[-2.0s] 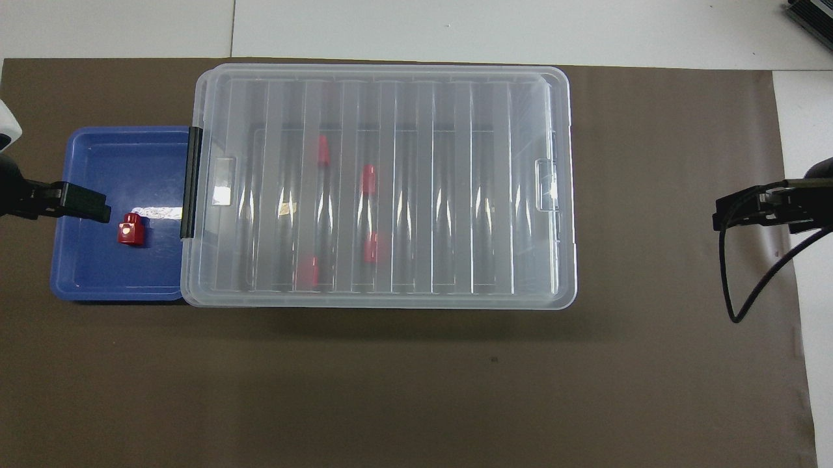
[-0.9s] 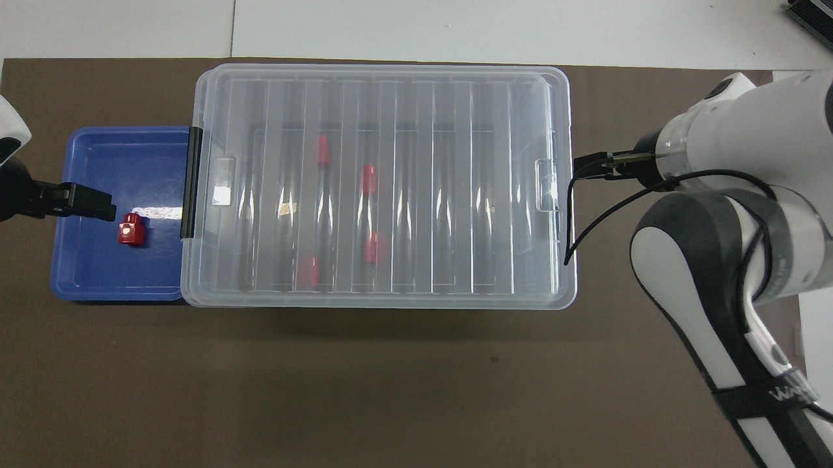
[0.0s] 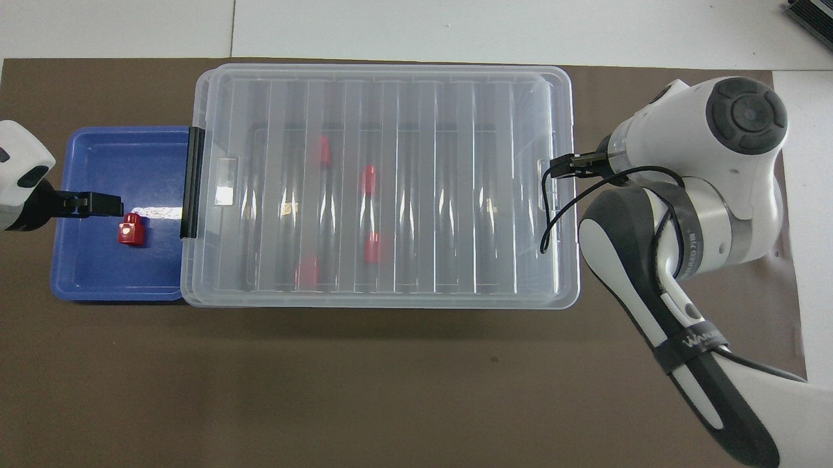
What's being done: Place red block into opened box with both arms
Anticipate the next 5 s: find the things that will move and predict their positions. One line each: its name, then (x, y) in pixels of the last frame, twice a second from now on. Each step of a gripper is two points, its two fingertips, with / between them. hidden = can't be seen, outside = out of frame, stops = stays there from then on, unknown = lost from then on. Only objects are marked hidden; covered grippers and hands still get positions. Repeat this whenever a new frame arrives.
clear plastic box lid: (385, 186) (421, 186) (461, 186) (489, 187) (507, 187) (516, 187) stops
red block: (131, 230) (131, 230) (131, 230) (129, 227) (121, 219) (105, 206) (133, 196) (204, 193) (258, 198) (285, 204) (293, 206)
robot's left gripper: (116, 207)/(58, 209) (137, 226)/(86, 228) (145, 234)/(98, 234) (153, 232)/(108, 231) (137, 224)/(120, 223) (111, 204)/(91, 204) (140, 191)/(117, 194) (212, 175)/(191, 181) (267, 193)/(248, 198) (297, 200)/(280, 203) (301, 204)/(284, 207)
robot's right gripper: (614, 169)/(561, 172) (645, 168)/(591, 173) (684, 168)/(629, 172) (715, 172)/(659, 175) (738, 175)/(680, 179) (747, 174)/(689, 179) (756, 171)/(695, 177) (776, 166)/(711, 169) (806, 219)/(734, 210) (799, 225)/(728, 216) (790, 224)/(721, 217)

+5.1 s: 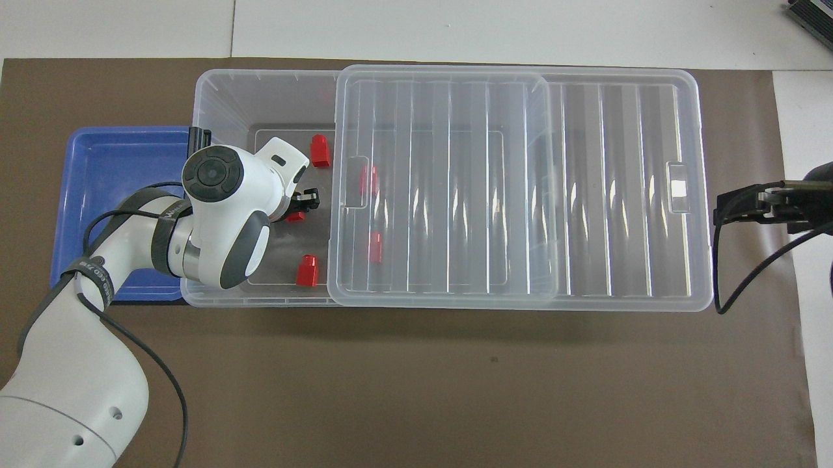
clear plastic box lid: (519, 187) (519, 187) (519, 187) (519, 187) (519, 187) (519, 187) (519, 187) (516, 187) (491, 186) (445, 186) (416, 186)
robot's left gripper: (304, 204)/(280, 209) (307, 201)/(262, 212) (288, 196)/(237, 209) (231, 196)/(170, 207) (148, 206)/(77, 211) (126, 219)/(55, 218) (104, 222)/(36, 222) (107, 224)/(39, 224) (107, 225)/(39, 225) (107, 224)/(39, 224) (105, 215)/(37, 215)
robot's right gripper: (788, 224)/(719, 217) (787, 224)/(718, 217) (787, 223)/(718, 217) (787, 223)/(718, 217) (787, 223)/(718, 217) (789, 205)/(755, 204) (765, 168)/(765, 168) (713, 156)/(712, 156) (670, 153)/(669, 153) (625, 155)/(625, 155) (599, 158)/(598, 158)

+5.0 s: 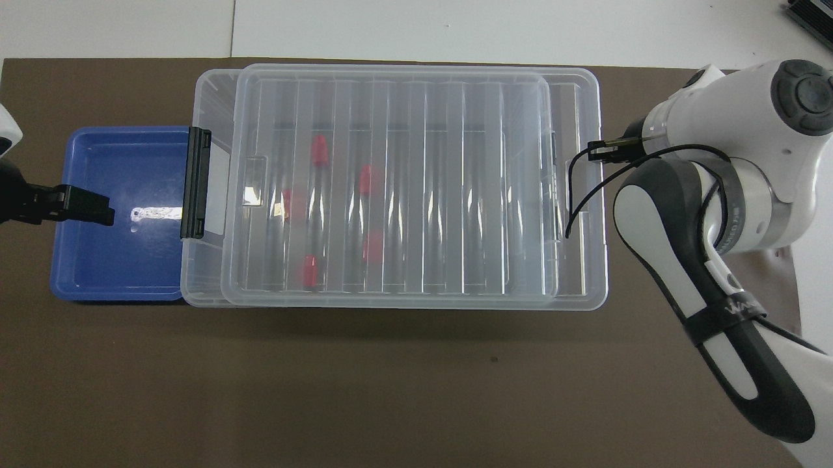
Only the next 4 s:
clear plastic box lid: (416, 186) (397, 186) stops
robot's right gripper: (600, 158)/(599, 158) (581, 160)/(580, 160) (580, 161)/(580, 161) (575, 162)/(574, 162) (630, 163)/(625, 163) (749, 200)/(693, 196) (791, 229)/(720, 226) stops

